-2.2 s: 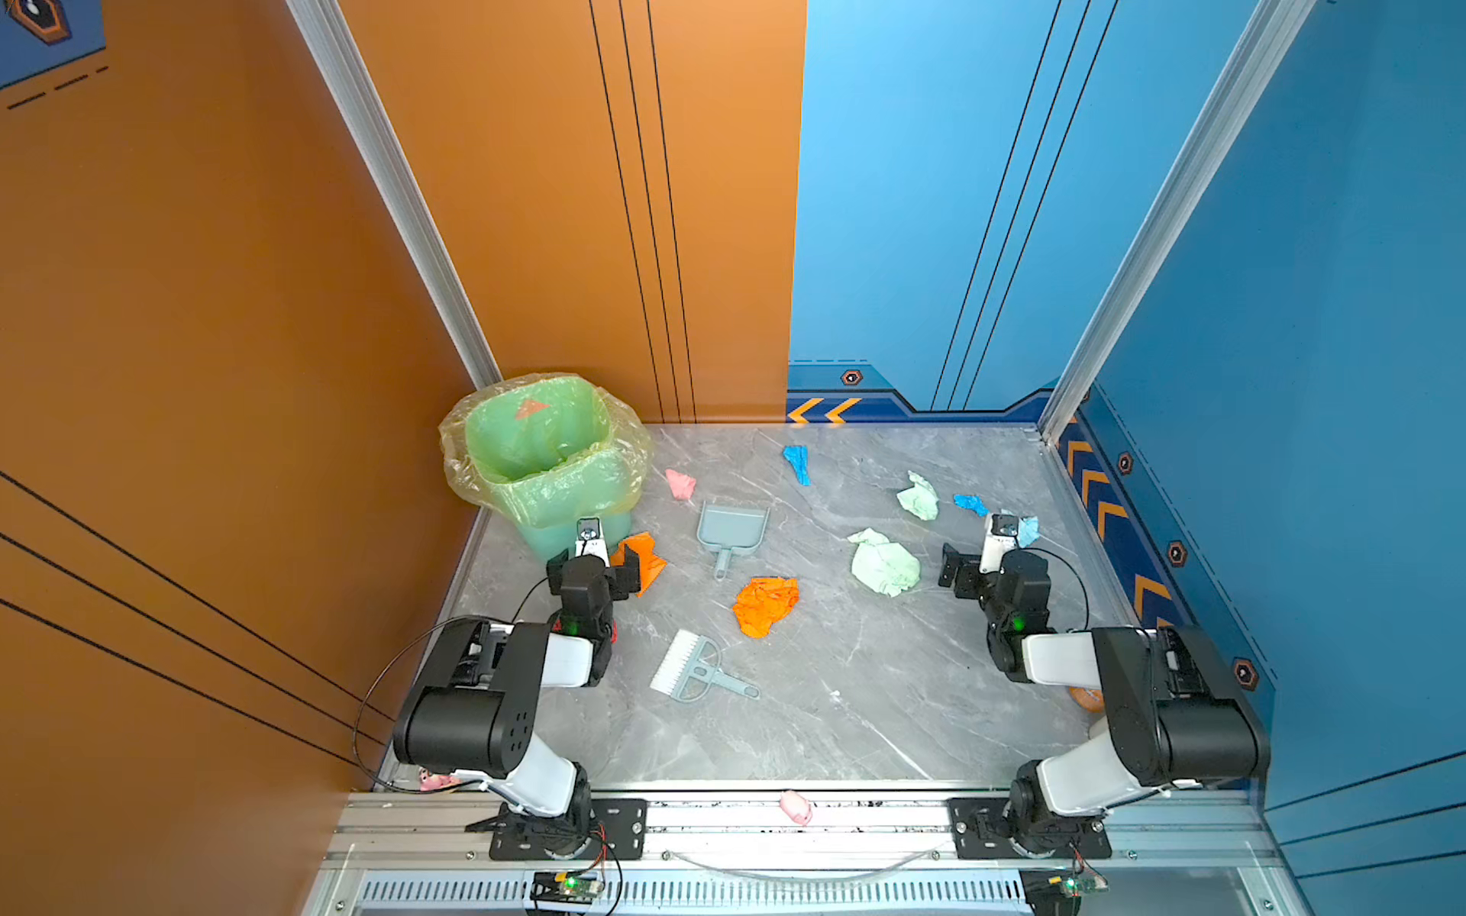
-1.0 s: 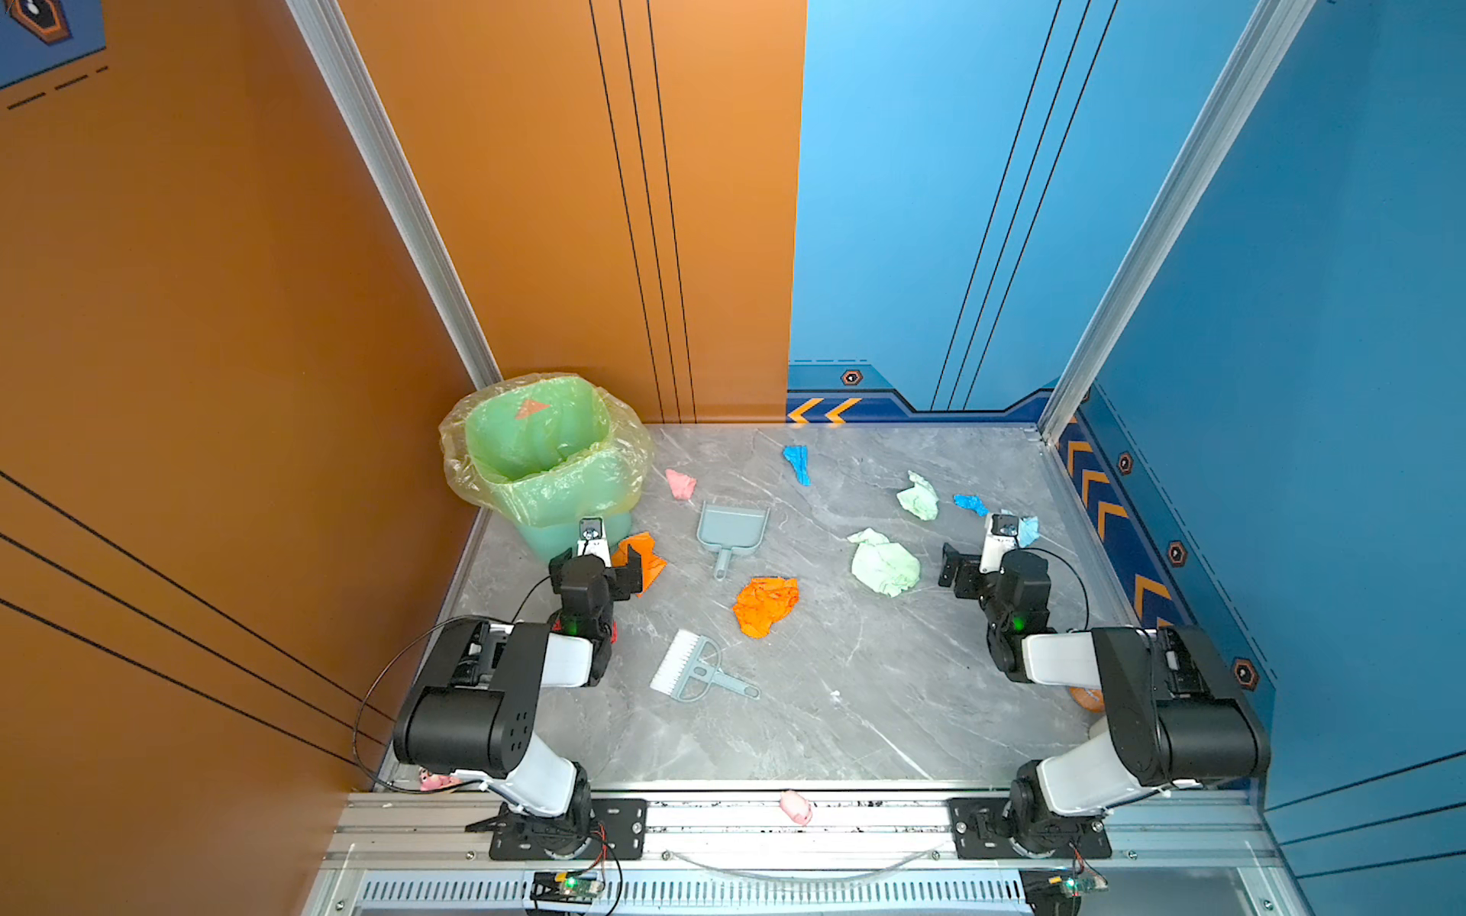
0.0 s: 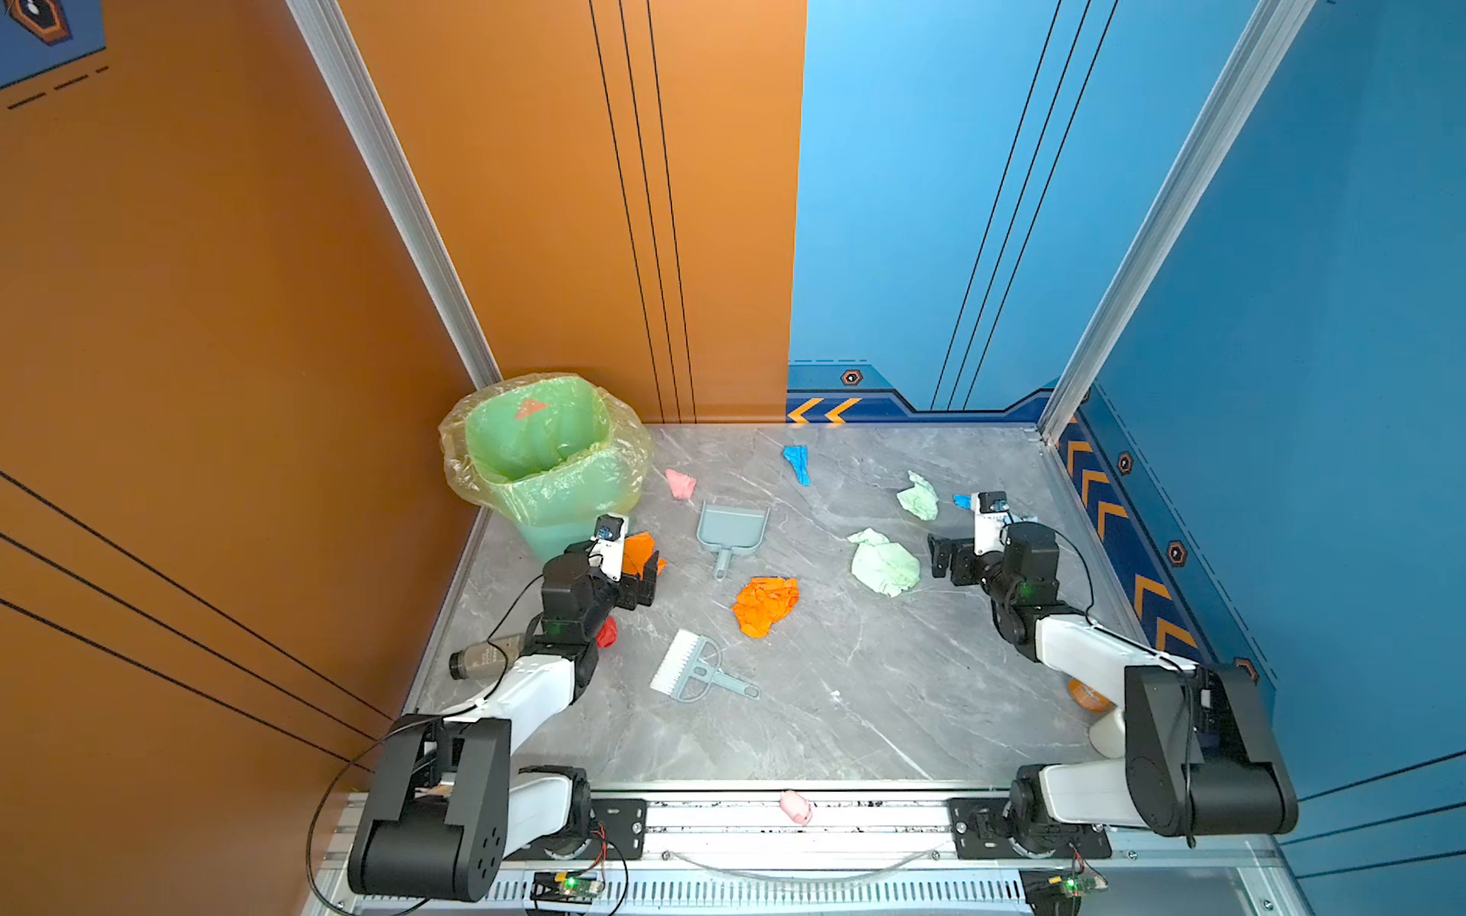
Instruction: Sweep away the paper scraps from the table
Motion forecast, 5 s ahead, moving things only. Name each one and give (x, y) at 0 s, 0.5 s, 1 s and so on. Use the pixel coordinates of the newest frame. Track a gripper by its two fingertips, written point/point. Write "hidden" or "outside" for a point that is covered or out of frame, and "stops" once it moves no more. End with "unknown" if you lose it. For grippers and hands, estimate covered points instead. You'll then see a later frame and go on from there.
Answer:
robot's left gripper: (603, 540)/(655, 554) (624, 546)/(673, 573) (661, 569)/(699, 614) (685, 592)/(709, 647) (678, 604)/(695, 663) (680, 613)/(679, 676) (692, 626)/(675, 687) (706, 625)/(685, 684) (711, 633)/(691, 689) (714, 637)/(694, 689) (714, 646)/(695, 692)
robot's right gripper: (930, 538)/(983, 533) (870, 554)/(913, 527) (837, 591)/(870, 552) (829, 605)/(858, 562) (825, 611)/(851, 568) (823, 610)/(850, 568) (823, 613)/(851, 570) stops

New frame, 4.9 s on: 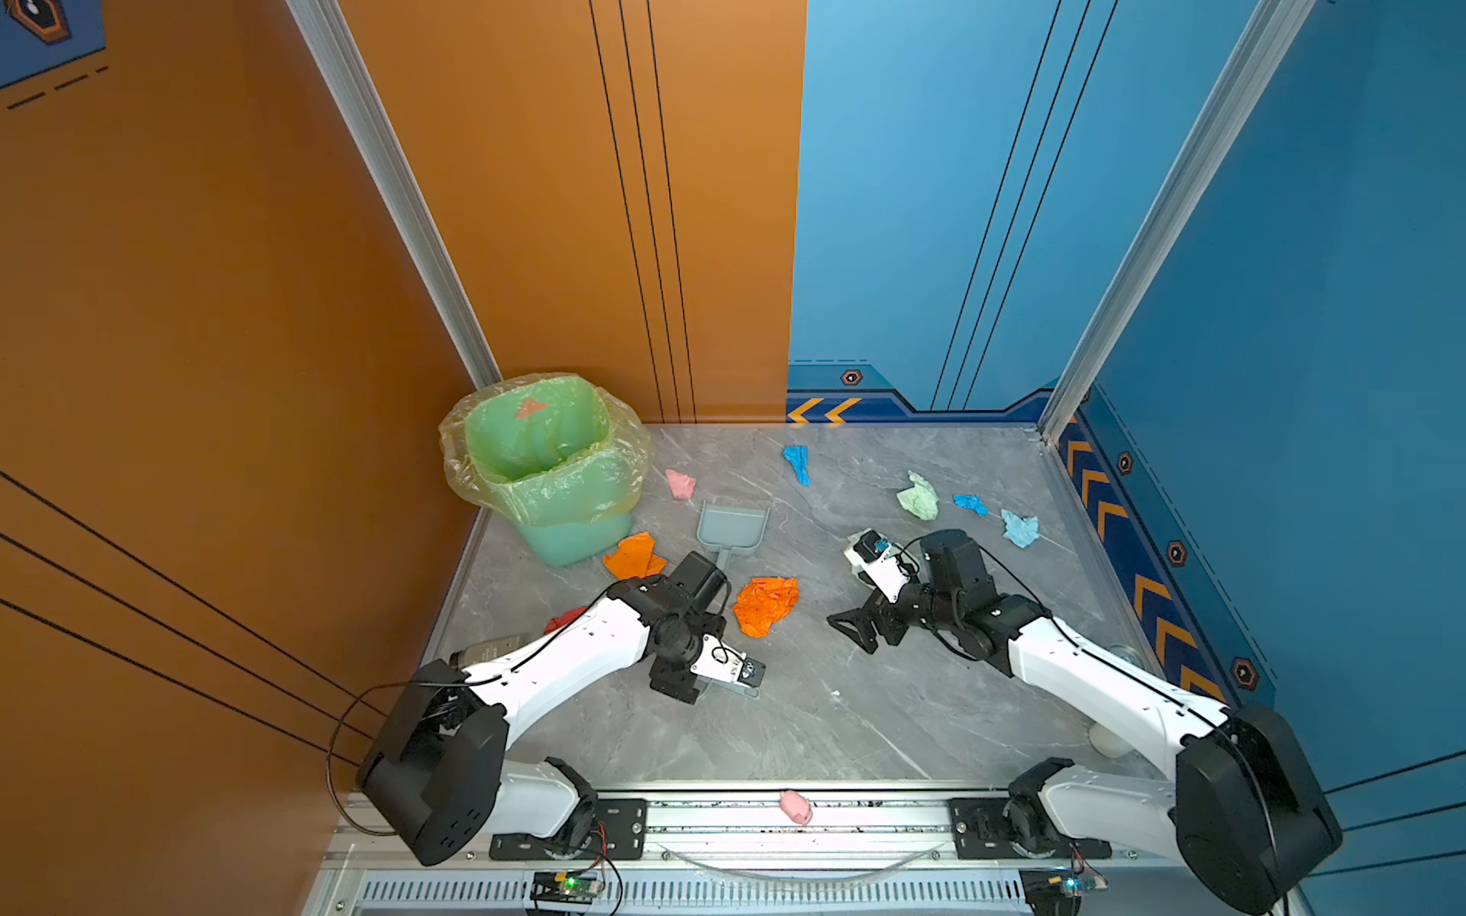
light blue hand brush: (696, 671) (696, 671) (696, 671) (696, 671) (696, 671) (696, 671) (696, 671) (701, 669) (708, 664) (712, 655) (719, 639)
robot's left gripper: (714, 644)/(695, 691) (713, 654)/(696, 694) (714, 661)/(699, 697) (714, 661)/(699, 697) (711, 658)/(698, 692) (710, 657)/(697, 689) (709, 652)/(699, 680) (710, 656)/(703, 676) (714, 657)/(711, 670) (714, 654)/(712, 667) (728, 623)/(729, 637)

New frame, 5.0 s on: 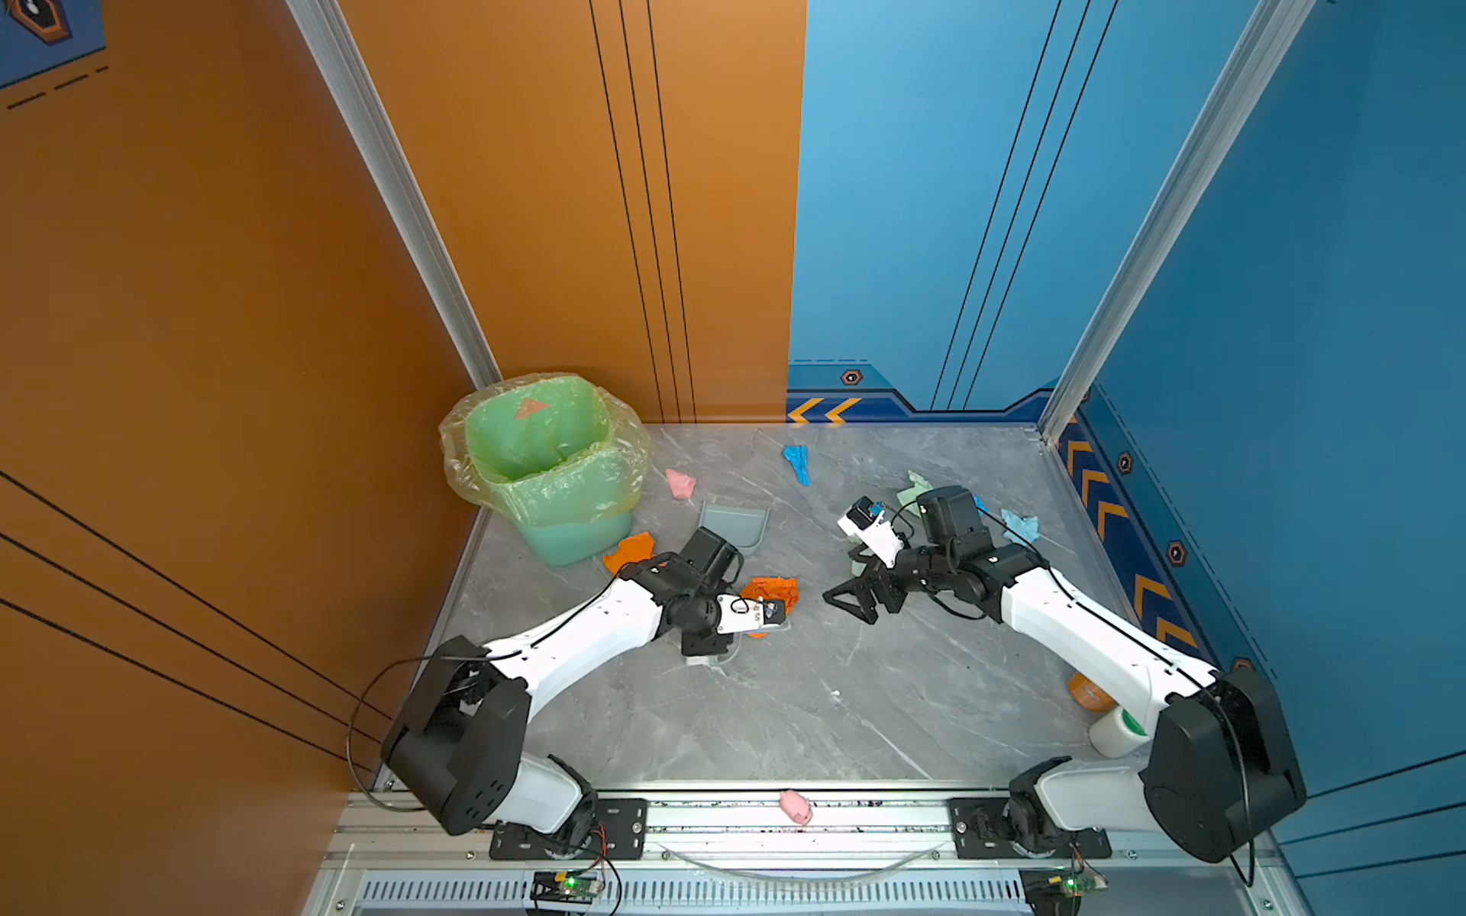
light blue hand brush: (719, 639) (731, 630) (751, 625) (770, 618) stops
robot's left gripper: (728, 623)/(729, 637) (743, 610)/(744, 624) (755, 607)/(756, 621) (769, 604)/(769, 617) stops
robot's right gripper: (826, 598)/(850, 558) (810, 598)/(823, 553) (789, 617)/(796, 568) (786, 623)/(791, 572) (779, 623)/(784, 576) (777, 616)/(783, 575) (779, 608)/(783, 579) stops

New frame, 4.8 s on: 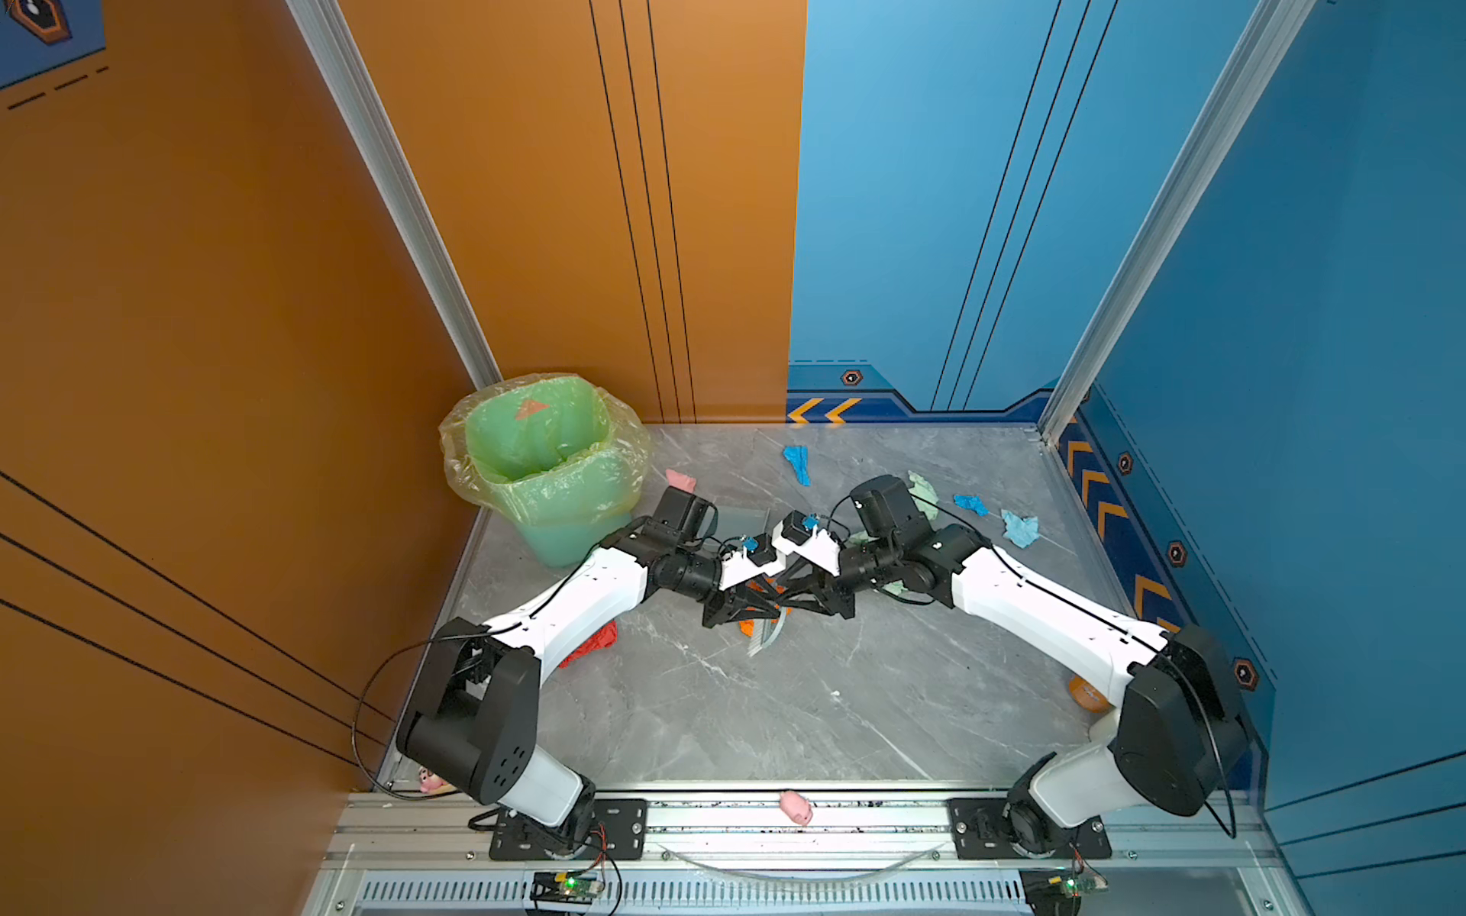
light blue hand brush: (774, 614) (774, 614) (772, 616) (772, 616) (772, 616) (774, 618) (787, 611) (810, 584) (838, 552) (854, 533) (854, 527)
robot's left gripper: (777, 600)/(777, 612) (777, 599)/(777, 612) (776, 602)/(776, 615) (776, 603)/(775, 615) (774, 602)/(774, 614) (768, 582)/(772, 633) (732, 563)/(757, 608) (683, 550)/(731, 570) (692, 553)/(743, 567) (688, 563)/(740, 571) (682, 562)/(733, 568)
robot's right gripper: (777, 602)/(779, 585) (777, 602)/(779, 586) (778, 606)/(780, 589) (780, 604)/(781, 594) (780, 603)/(780, 594) (781, 606)/(782, 597) (799, 597)/(800, 588) (822, 574)/(826, 566) (855, 540)/(863, 535) (870, 521)/(879, 518) (872, 516)/(881, 515)

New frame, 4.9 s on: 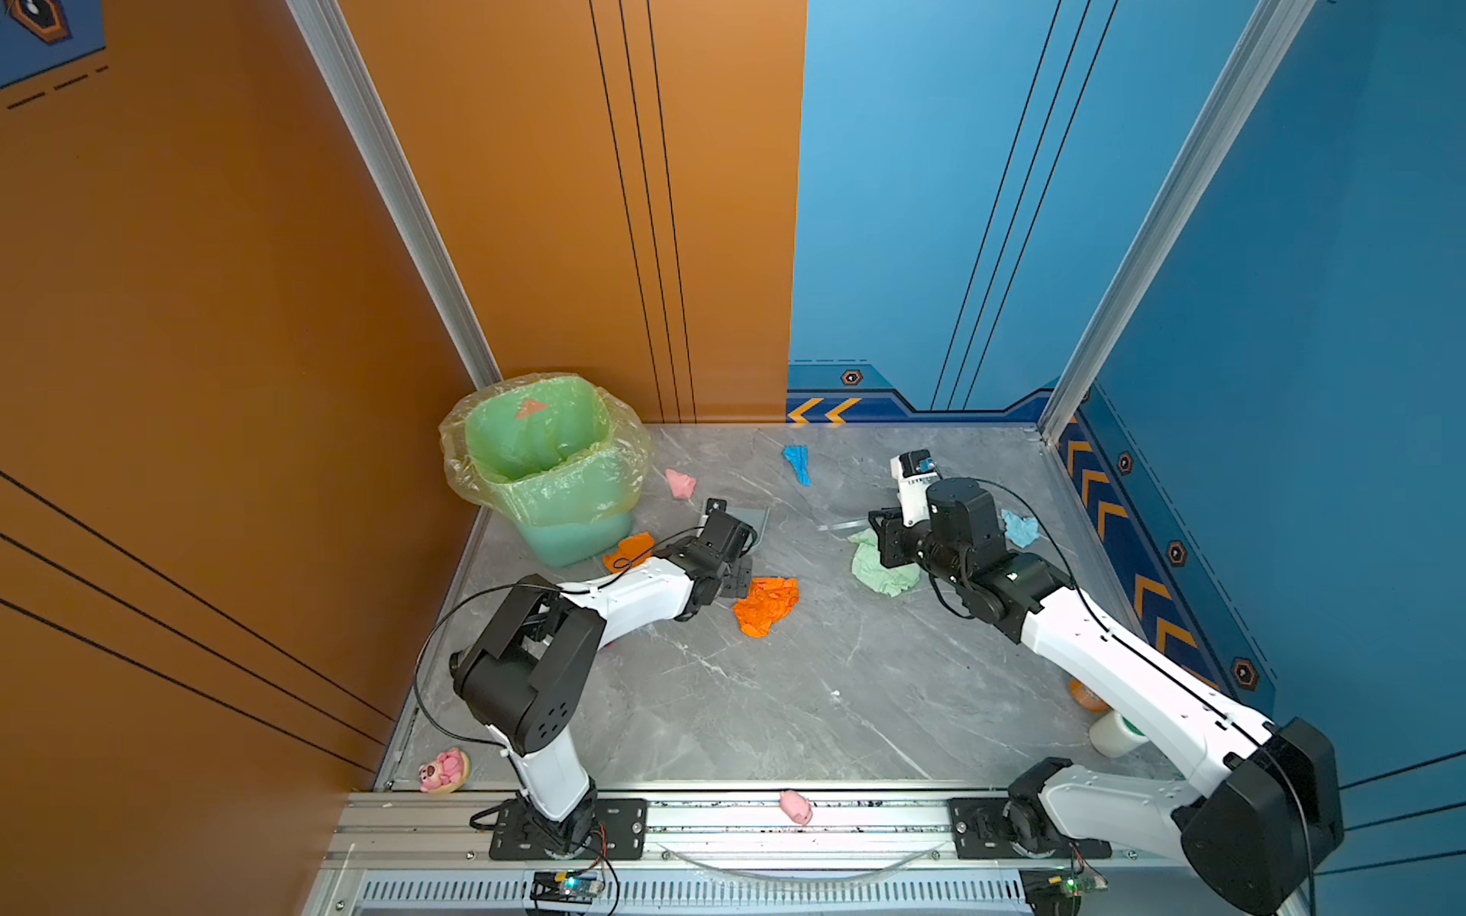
robot's left gripper: (683, 562)/(734, 569) (695, 548)/(745, 552) (704, 552)/(754, 559) (709, 556)/(755, 562) (717, 556)/(755, 560) (721, 556)/(754, 560) stops

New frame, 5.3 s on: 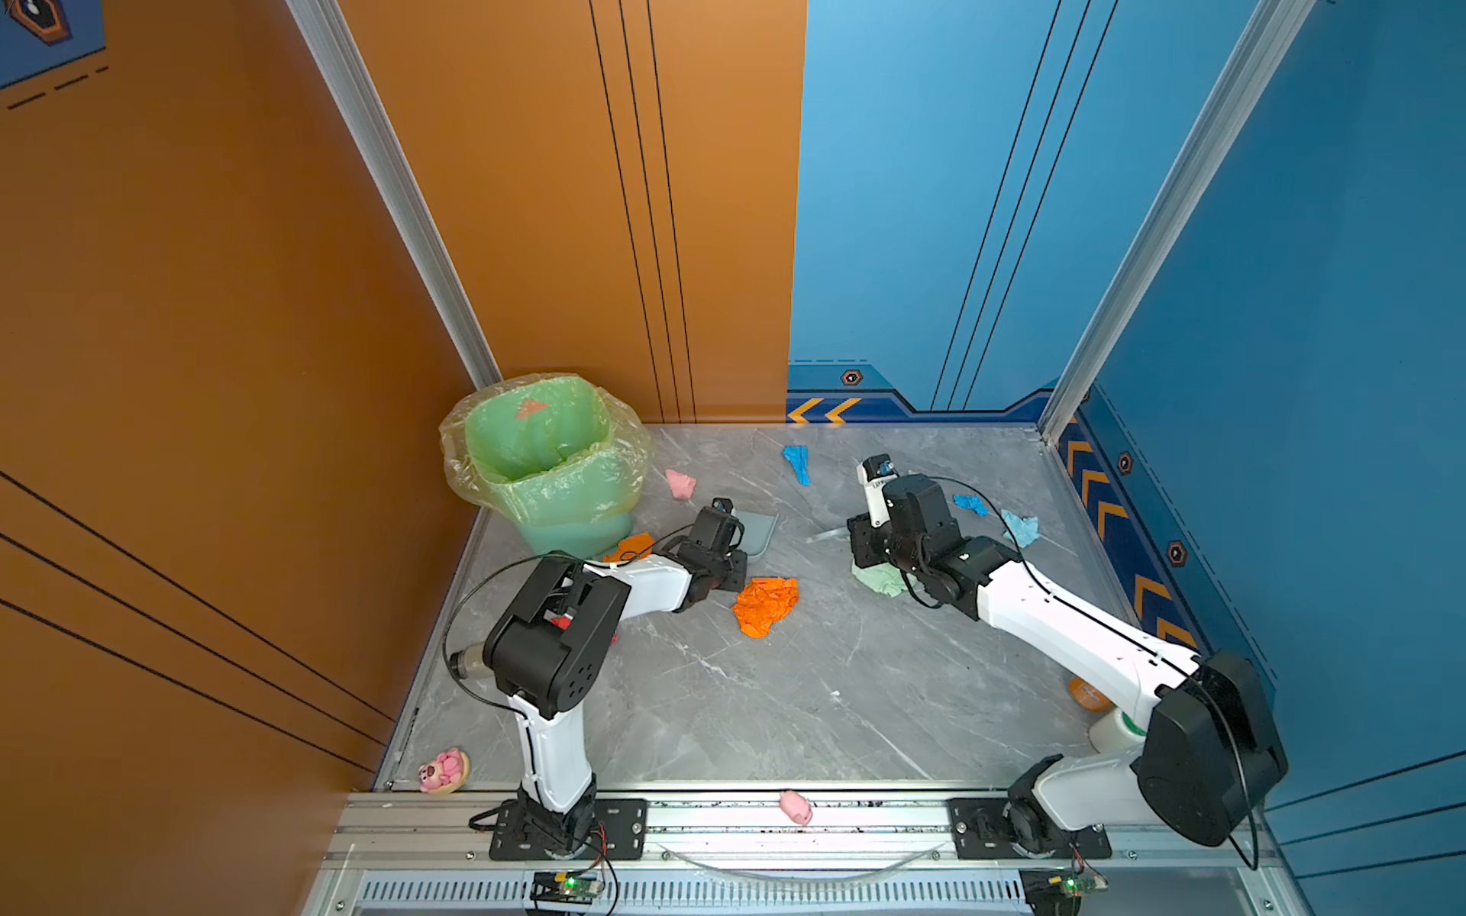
light blue hand brush: (841, 534) (813, 511) (749, 493) (683, 536) (646, 554) (648, 552) (703, 506) (743, 517) (735, 559) (685, 593) (667, 602)
light blue dustpan: (738, 538) (731, 566) (704, 597) (683, 616) (683, 627) (676, 623) (673, 607) (676, 581) (653, 568) (637, 568) (616, 563)
robot's left gripper: (728, 563)/(736, 564) (720, 589)/(729, 590) (691, 626)/(700, 627) (671, 647)/(681, 648) (670, 661)/(679, 661) (665, 660)/(675, 660) (663, 643)/(674, 643) (662, 613)/(672, 613) (640, 602)/(651, 602) (626, 602)/(637, 601) (603, 602)/(614, 600)
robot's right gripper: (850, 524)/(859, 521) (830, 503)/(838, 499) (765, 488)/(772, 483) (699, 529)/(705, 523) (663, 548)/(667, 541) (667, 544)/(671, 538) (721, 502)/(726, 497) (771, 509)/(776, 505) (757, 556)/(761, 550) (702, 597)/(707, 589) (676, 608)/(682, 600)

